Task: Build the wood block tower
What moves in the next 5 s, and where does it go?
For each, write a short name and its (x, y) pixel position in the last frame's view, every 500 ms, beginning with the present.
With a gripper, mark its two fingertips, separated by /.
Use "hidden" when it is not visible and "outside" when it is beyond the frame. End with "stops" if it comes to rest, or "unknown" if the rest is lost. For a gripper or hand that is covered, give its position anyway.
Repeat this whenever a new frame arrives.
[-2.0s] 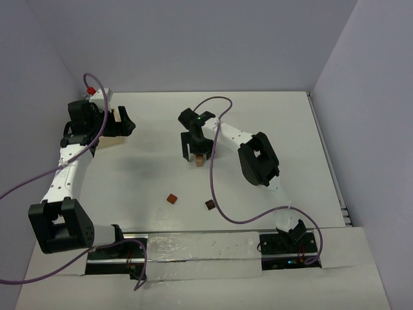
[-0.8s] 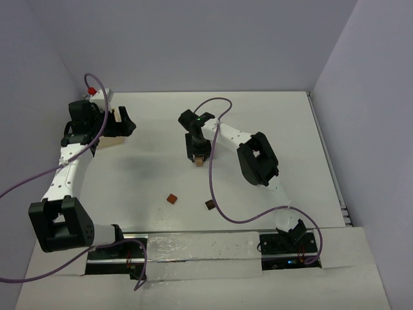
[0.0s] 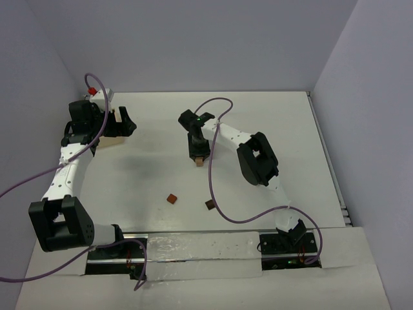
robot's left gripper: (117, 125)/(136, 125) (117, 125)/(136, 126) (117, 125)/(136, 126) (117, 125)/(136, 126) (118, 125)/(136, 126) (118, 125)/(136, 126) (118, 125)/(136, 126) (118, 125)/(136, 126) (135, 137)/(149, 147) (158, 189)/(159, 205) (170, 194)/(165, 208)
robot's right gripper: (195, 161)/(203, 160) (195, 161)/(202, 160) (195, 161)/(202, 161) (195, 161)/(202, 161) (195, 161)/(202, 161) (191, 162)/(205, 161) (187, 162)/(207, 160) (182, 148)/(203, 146) (184, 138)/(207, 131) (216, 131)/(238, 129) (230, 124)/(251, 125)

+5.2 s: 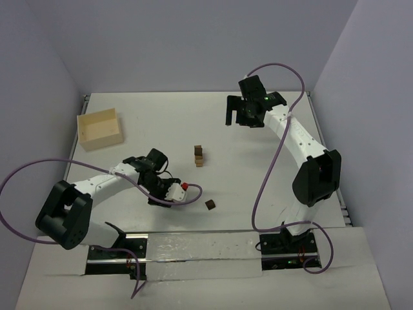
reddish-orange wood block: hidden hidden (181, 181) (185, 165) (190, 143) (196, 148) stops
robot's left gripper: (172, 194)/(166, 207) (174, 191)/(170, 202) (177, 188)/(175, 193) (185, 147)/(185, 152) (190, 142)/(190, 147) (195, 146)/(195, 151) stops
robot's right gripper: (228, 124)/(250, 126) (227, 124)/(249, 126) (228, 124)/(249, 126) (234, 119)/(255, 122) (236, 116)/(257, 120) stops

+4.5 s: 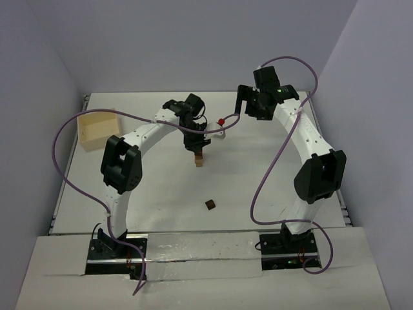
dark brown wood block: (210, 205) (210, 205) (210, 205) (210, 205) (210, 205) (210, 205) (210, 205) (210, 205) (209, 202) (202, 141) (201, 143)
robot's left gripper: (198, 148)/(198, 153) (198, 147)/(198, 153) (198, 145)/(198, 155) (198, 138)/(199, 156) (147, 101)/(164, 116) (132, 123)/(153, 131) (126, 122)/(148, 128) stops
robot's right gripper: (236, 114)/(257, 118) (236, 114)/(257, 118) (236, 114)/(257, 118) (236, 114)/(257, 118) (217, 135)/(239, 134) (206, 178)/(223, 172) (201, 202)/(217, 192) (200, 209)/(214, 201) (205, 207)/(211, 204) (195, 145)/(202, 144) (197, 142)/(204, 142)

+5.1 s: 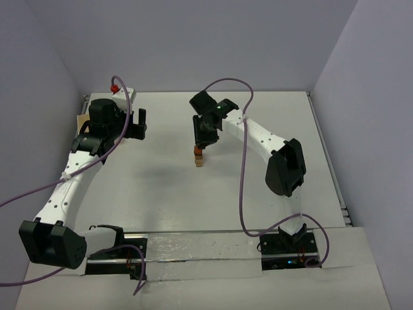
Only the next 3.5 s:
robot's right gripper: (197, 145)/(205, 144) (197, 144)/(204, 144) (196, 144)/(203, 144) (195, 148)/(202, 148) (194, 148)/(201, 148) (193, 148)/(201, 148) (186, 149)/(207, 148) (206, 121)/(229, 119)

